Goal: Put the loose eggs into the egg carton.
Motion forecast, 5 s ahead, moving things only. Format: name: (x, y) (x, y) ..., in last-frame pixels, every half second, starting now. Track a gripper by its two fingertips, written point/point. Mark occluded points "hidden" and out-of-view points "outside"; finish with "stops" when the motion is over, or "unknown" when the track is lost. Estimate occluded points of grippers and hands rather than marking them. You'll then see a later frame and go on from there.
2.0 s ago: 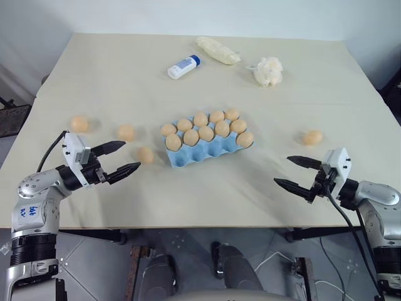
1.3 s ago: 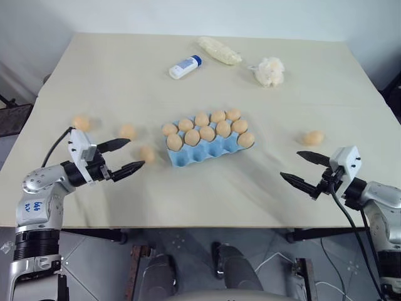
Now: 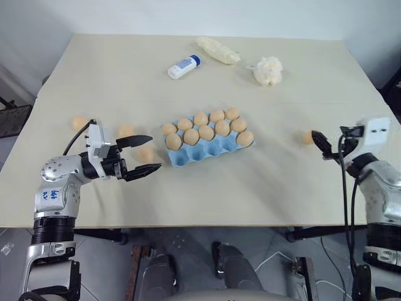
brown egg: (312, 137) (310, 134) (302, 129) (277, 112) (217, 127) (211, 140) (207, 146) stops
brown egg: (146, 154) (141, 156) stops
brown egg: (127, 133) (121, 134) (118, 135) (115, 137) (117, 134) stops
brown egg: (80, 124) (74, 127) (71, 128) (68, 129) (70, 127) stops
left gripper: (153, 138)/(162, 164) (150, 138)/(160, 165) (150, 140)/(160, 166) (144, 144)/(155, 169) (139, 148)/(150, 172) (136, 147)/(148, 171) (136, 143)/(148, 167) stops
right gripper: (341, 127)/(312, 130) (320, 129)/(294, 134) (311, 128)/(292, 132) (286, 114)/(268, 119) (227, 127)/(212, 136) (224, 128)/(209, 148) (228, 126)/(212, 145) (211, 134)/(195, 152) (204, 137)/(197, 144) (205, 137)/(197, 148) (207, 137)/(197, 152)

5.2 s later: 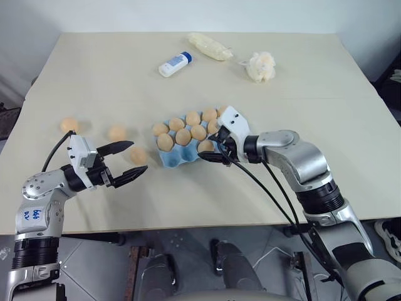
brown egg: (206, 148) (209, 143) (212, 136) (221, 141) (223, 144) (223, 145) (223, 144) (224, 145) stops
brown egg: (138, 156) (138, 156) (139, 156) (138, 156) (140, 156) (141, 156) (141, 156) (142, 155) (143, 155) (142, 155) (158, 149)
brown egg: (70, 126) (70, 126) (70, 126) (70, 126) (72, 125) (73, 126) (74, 127) (76, 126) stops
left gripper: (134, 142)/(148, 167) (134, 142)/(148, 166) (134, 142)/(148, 166) (133, 141)/(148, 165) (130, 135)/(147, 158) (100, 132)/(126, 145) (78, 146)/(110, 151) (99, 156)/(128, 162) (122, 143)/(148, 149) (135, 147)/(153, 150) (155, 141)/(170, 147)
right gripper: (207, 137)/(197, 154) (210, 134)/(201, 147) (214, 127)/(205, 138) (227, 127)/(215, 142) (243, 125)/(229, 148) (258, 132)/(248, 157) (264, 139)/(259, 166) (266, 139)/(262, 166) (267, 137)/(263, 165) (270, 138)/(265, 165) (273, 140)/(267, 167)

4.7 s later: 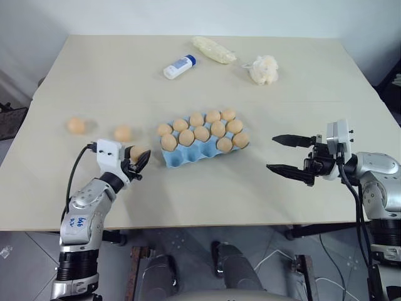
brown egg: (224, 145) (227, 145) (231, 145) stops
brown egg: (138, 154) (171, 146) (204, 138) (218, 144) (218, 147) stops
brown egg: (123, 134) (126, 132) (130, 131) (132, 130) hidden (133, 130) (132, 130) (131, 130) (131, 130) (155, 109) (184, 117)
brown egg: (76, 126) (80, 124) (84, 122) (87, 121) (87, 121) (88, 121) hidden hidden (86, 121) stops
left gripper: (133, 147)/(150, 150) (169, 138)/(183, 145) (205, 129)/(216, 141) (221, 124)/(233, 144) (183, 86)/(204, 107) (112, 112)/(140, 122) (98, 126)/(126, 130) (111, 117)/(136, 120) (122, 122)/(143, 125) (151, 102)/(171, 108) (182, 109)/(200, 120)
right gripper: (272, 139)/(266, 166) (275, 141)/(268, 168) (277, 143)/(269, 170) (279, 144)/(269, 171) (277, 138)/(268, 166) (272, 136)/(265, 163) (269, 135)/(263, 162) (268, 132)/(262, 160) (268, 133)/(262, 161) (267, 137)/(263, 166) (268, 143)/(262, 173)

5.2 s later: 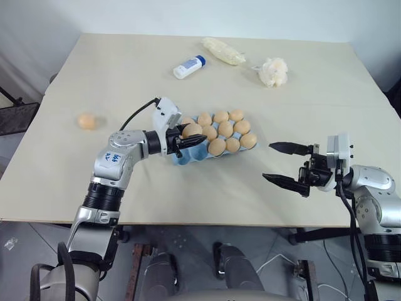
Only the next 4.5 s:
brown egg: (192, 132) (197, 149) (198, 150) (197, 150) (197, 150) (195, 151) stops
brown egg: (86, 121) (88, 121) (86, 121) (85, 121) (86, 122) (82, 123) (80, 123) (81, 121) (154, 103) (175, 141)
left gripper: (192, 124)/(207, 136) (201, 129)/(215, 149) (155, 80)/(180, 95) (87, 119)/(119, 120) (51, 146)/(84, 141) (57, 128)/(85, 125) (70, 119)/(91, 118) (75, 117)/(90, 117) (147, 98)/(164, 104) (172, 134)/(185, 146)
right gripper: (269, 145)/(262, 175) (269, 144)/(262, 174) (270, 140)/(263, 170) (265, 137)/(261, 166) (260, 135)/(258, 163) (259, 135)/(257, 163) (259, 136)/(257, 165) (261, 138)/(257, 166) (269, 138)/(264, 168) (266, 142)/(261, 172)

